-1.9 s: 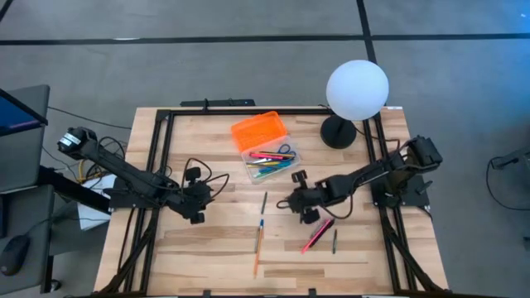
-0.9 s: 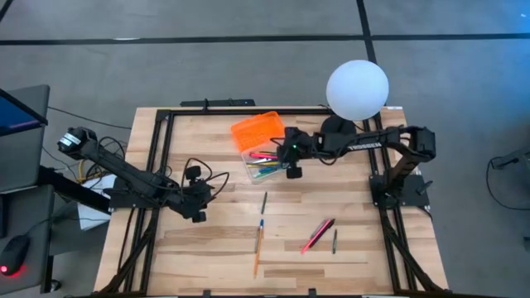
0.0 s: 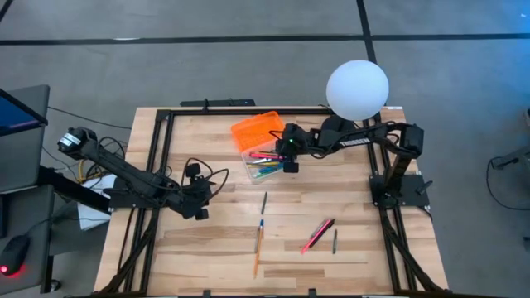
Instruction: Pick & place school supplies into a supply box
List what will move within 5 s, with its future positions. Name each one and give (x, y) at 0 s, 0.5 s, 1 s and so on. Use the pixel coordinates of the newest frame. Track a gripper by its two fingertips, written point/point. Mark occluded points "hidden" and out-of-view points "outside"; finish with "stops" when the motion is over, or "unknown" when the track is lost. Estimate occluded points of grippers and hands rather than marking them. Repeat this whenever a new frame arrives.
robot's left gripper: (216, 185)/(218, 192) (227, 178)/(229, 186) (242, 179)/(244, 186) (252, 191)/(254, 198) (255, 198)/(256, 207) (259, 196)/(260, 207) (264, 197)/(266, 208) (265, 198)/(268, 209) (261, 202)/(262, 211) (260, 210)/(260, 212) (259, 211)/(259, 213)
robot's right gripper: (278, 152)/(278, 148) (276, 154)/(276, 148) (282, 169)/(282, 164) (286, 181)/(285, 175) (288, 189)/(287, 182) (289, 195)/(288, 188) (291, 199)/(290, 193) (292, 201)/(291, 195) (294, 201)/(293, 195) (295, 201)/(295, 195) (298, 202)/(297, 196)

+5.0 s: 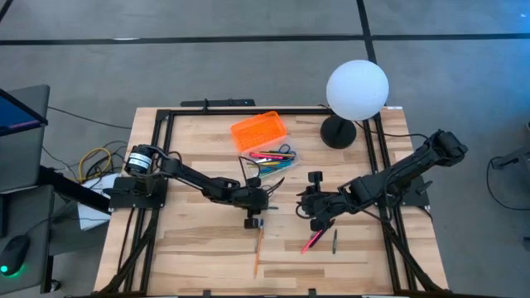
gray-green crayon: (266, 208) (248, 209) (247, 209) (247, 209) (247, 208) hidden hidden (261, 158) stops
robot's left gripper: (259, 211)/(259, 213) (241, 210)/(241, 212) (242, 210)/(241, 211) (244, 208)/(244, 208) (248, 201)/(248, 201) (256, 184)/(256, 184) (260, 156)/(260, 156) stops
robot's right gripper: (298, 202)/(297, 196) (298, 201)/(297, 195) (298, 201)/(297, 195) (298, 201)/(297, 195) (298, 202)/(298, 196) (299, 202)/(298, 196) (299, 202)/(298, 196) (299, 201)/(299, 195) (299, 202)/(299, 196) (308, 230)/(306, 224) (314, 235)/(313, 230)

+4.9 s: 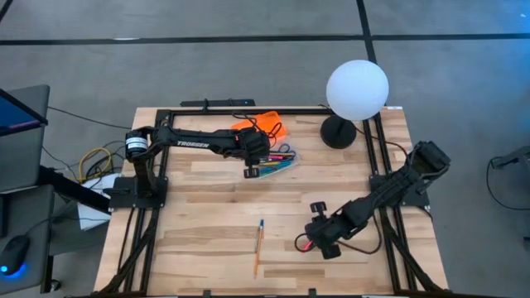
olive gray crayon: hidden hidden hidden hidden hidden hidden (296, 209) hidden (277, 162) stops
pink pen: (316, 236) (316, 236) (323, 243) stops
robot's left gripper: (258, 154)/(258, 157) (257, 154)/(257, 157) (257, 154)/(257, 157) (245, 158)/(245, 161) (242, 159)/(243, 162) (237, 165)/(237, 168) (213, 174)/(214, 177) (213, 178)/(214, 181) (220, 175)/(221, 178) (236, 206)/(234, 209) (257, 232)/(255, 234)
robot's right gripper: (313, 237)/(311, 231) (317, 233)/(315, 227) (319, 230)/(318, 225) (318, 224)/(318, 221) (314, 216)/(314, 215) (305, 198)/(305, 198) (285, 177)/(285, 177) (273, 159)/(273, 158) (276, 156)/(275, 150) (282, 182)/(280, 175) (298, 188)/(298, 183)

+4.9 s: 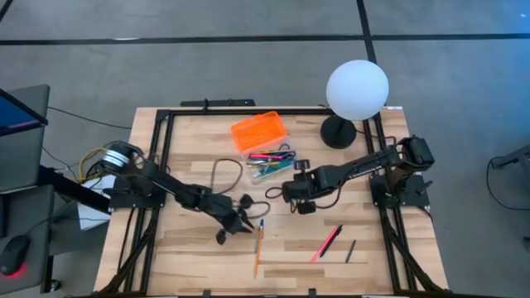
gray crayon: (257, 240) (258, 237) (259, 233) (259, 230) hidden hidden hidden hidden (260, 167) stops
orange pencil with blue eraser: (258, 248) (264, 246) (270, 244) stops
robot's left gripper: (254, 228)/(252, 231) (262, 238)/(259, 241) (259, 239)/(256, 241) (254, 233)/(252, 235) (249, 225)/(249, 225) (242, 217)/(242, 217) (234, 188)/(233, 188) (246, 167)/(246, 167) (253, 157)/(253, 157) (255, 159)/(255, 159) (257, 158)/(258, 164)
robot's right gripper: (295, 188)/(295, 183) (304, 192)/(304, 188) (314, 195)/(314, 190) (317, 200)/(318, 196) (318, 204)/(319, 199) (317, 205)/(318, 200) (317, 205)/(317, 201) stops

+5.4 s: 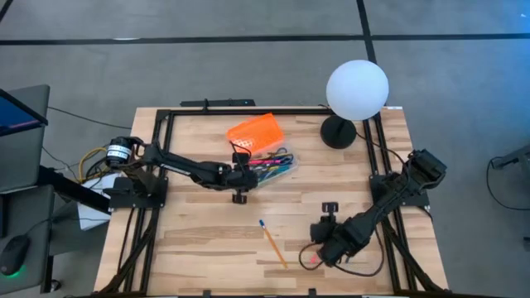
yellow pencil: (274, 157) (273, 159) (272, 161) (272, 161) (268, 160) (264, 168) stops
gray-green crayon: (259, 165) (259, 167) (258, 169) (258, 169) (257, 171) (253, 176) stops
olive gray crayon: (272, 167) (270, 170) (269, 171) (269, 171) (267, 171) (262, 177) stops
gray crayon: (258, 172) (258, 174) (258, 175) (258, 175) (256, 177) (252, 180) stops
pink pen: (325, 244) (326, 245) (327, 246) (326, 245) (310, 232) (301, 219) (299, 216) (298, 215) (287, 200) (274, 181) (264, 173)
robot's left gripper: (252, 173)/(251, 180) (252, 177)/(252, 184) (251, 179)/(250, 186) (251, 180)/(250, 186) (247, 181)/(247, 187) (244, 180)/(244, 186) (245, 173)/(246, 180) (225, 169)/(227, 176) (210, 163)/(213, 169) (205, 166)/(208, 172) (206, 170)/(209, 176)
robot's right gripper: (319, 228)/(319, 223) (324, 243)/(324, 237) (326, 245)/(325, 240) (327, 243)/(326, 238) (318, 230)/(317, 228) (310, 215)/(309, 214) (308, 214)/(307, 213) (304, 212)/(304, 212) (293, 207)/(293, 207) (275, 183)/(275, 183) (268, 165)/(268, 165)

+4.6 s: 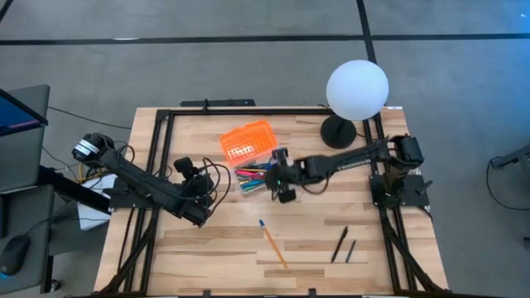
orange pencil with blue eraser: (273, 244) (273, 244) (273, 244) (273, 244) (273, 244) (273, 244) (277, 240) (281, 237) (283, 236) (282, 231) (276, 219)
pink pen: (271, 177) (262, 172) (257, 170) stops
robot's left gripper: (205, 167)/(208, 173) (206, 170)/(210, 176) (207, 170)/(211, 176) (218, 181)/(220, 187) (242, 220)/(239, 227) (254, 224)/(250, 230) (271, 226)/(266, 231) (272, 225)/(267, 230) (270, 225)/(269, 227) (268, 223)/(268, 223) (264, 210)/(264, 211)
robot's right gripper: (273, 176)/(273, 176) (268, 166)/(268, 165) (266, 168)/(266, 164) (276, 175)/(276, 169) (293, 203)/(292, 198) (308, 217)/(308, 211) (313, 224)/(313, 218) (317, 226)/(317, 220) stops

